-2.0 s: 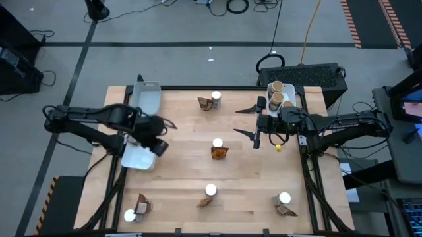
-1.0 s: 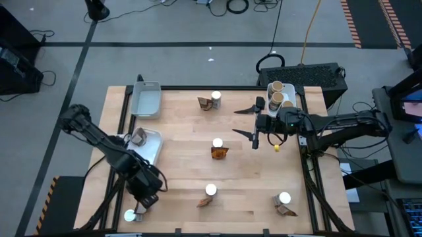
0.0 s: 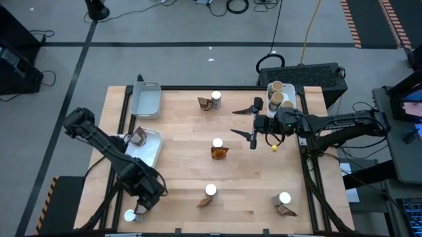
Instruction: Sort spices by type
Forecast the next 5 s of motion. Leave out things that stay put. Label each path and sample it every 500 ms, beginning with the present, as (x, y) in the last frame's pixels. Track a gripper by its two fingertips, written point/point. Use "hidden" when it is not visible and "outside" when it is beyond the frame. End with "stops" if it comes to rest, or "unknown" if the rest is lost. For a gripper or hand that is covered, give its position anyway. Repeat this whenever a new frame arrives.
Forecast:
brown spice packet with white label: (142, 205) (142, 205) (143, 201) (144, 184) (145, 167) (146, 154) (148, 146) (150, 138) (148, 137) (147, 137) (142, 139)
robot's left gripper: (134, 195)/(141, 202) (135, 200)/(143, 207) (138, 203)/(139, 205) (143, 199)/(144, 199) (142, 175)/(142, 175) (139, 150)/(139, 150) (144, 141)/(144, 141) (147, 137)/(147, 137) (147, 134)/(148, 134) (150, 141)/(150, 141) (139, 139)/(139, 139)
robot's right gripper: (230, 129)/(233, 113) (230, 129)/(233, 113) (230, 129)/(233, 113) (230, 128)/(233, 113) (222, 136)/(222, 120) (222, 132)/(221, 129) (219, 128)/(219, 128) stops

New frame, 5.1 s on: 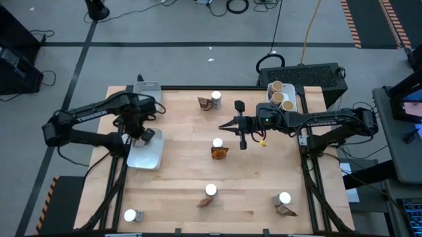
robot's left gripper: (137, 140)/(137, 140) (137, 138)/(138, 139) (136, 138)/(139, 139) (138, 136)/(143, 138) (140, 137)/(141, 137) (140, 135)/(140, 135) (140, 132)/(140, 132) (139, 132)/(141, 132) (139, 129)/(145, 132) (148, 119)/(154, 123) (189, 128)/(191, 134)

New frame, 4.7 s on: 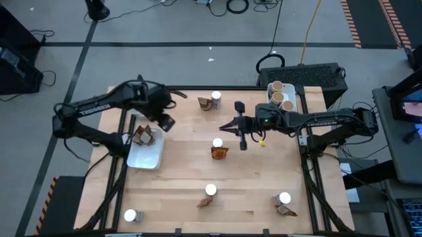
dark brown spice packet: (205, 103) (205, 103) (205, 103) (205, 103) (205, 103) (204, 104) (201, 103) (177, 118) (164, 128) (151, 138) (151, 139)
robot's left gripper: (164, 120)/(169, 124) (196, 131)/(199, 138) (198, 99)/(200, 105) (204, 93)/(204, 100) (205, 97)/(205, 104) (203, 99)/(203, 99) (197, 99)/(197, 99) (173, 116)/(173, 116) (153, 126)/(153, 126) (150, 129)/(150, 129) (150, 133)/(150, 133)
robot's right gripper: (219, 128)/(219, 128) (224, 138)/(224, 138) (228, 138)/(228, 138) stops

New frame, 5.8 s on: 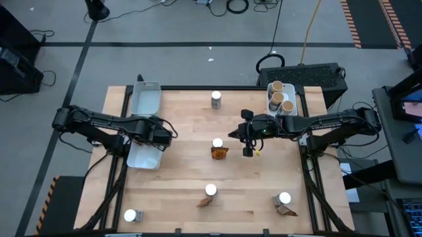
robot's left gripper: (153, 135)/(153, 135) (155, 135)/(155, 135) (154, 135)/(155, 136) (153, 134)/(157, 137) (155, 131)/(162, 137) (170, 122)/(176, 129) (196, 134)/(199, 143) (215, 139)/(216, 148) (214, 144)/(215, 150) (212, 148)/(212, 148) (208, 143)/(208, 143)

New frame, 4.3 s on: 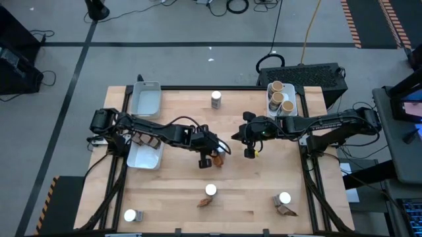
orange spice packet: (217, 159) (217, 159) (217, 160) (217, 160) (217, 160) hidden hidden hidden hidden hidden (185, 152)
robot's left gripper: (215, 148)/(215, 149) (208, 144)/(208, 144) (209, 147)/(209, 150) (217, 148)/(215, 157) (218, 149)/(216, 157) (212, 152)/(212, 152) (192, 147)/(192, 148) (186, 145)/(186, 145) (185, 148)/(185, 148) (181, 151)/(181, 151) (180, 151)/(180, 151)

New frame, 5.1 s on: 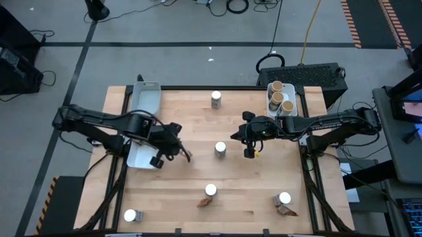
orange spice packet: (185, 152) (189, 153) (192, 155) (197, 156) stops
robot's left gripper: (178, 152)/(178, 152) (167, 148)/(167, 148) (178, 148)/(178, 148) (196, 149)/(196, 149) (197, 151)/(197, 151) (198, 146)/(197, 149) (203, 135)/(204, 143) (202, 142)/(208, 143) (204, 145)/(209, 144) (204, 150)/(209, 147) (195, 153)/(201, 150)
robot's right gripper: (231, 137)/(231, 137) (231, 137)/(231, 137) (229, 137)/(229, 137) (229, 136)/(229, 136) (229, 136)/(229, 136) (229, 137)/(229, 137) (229, 137)/(229, 137) (229, 137)/(229, 137) (231, 138)/(231, 138) (239, 138)/(239, 138) (239, 137)/(239, 137)

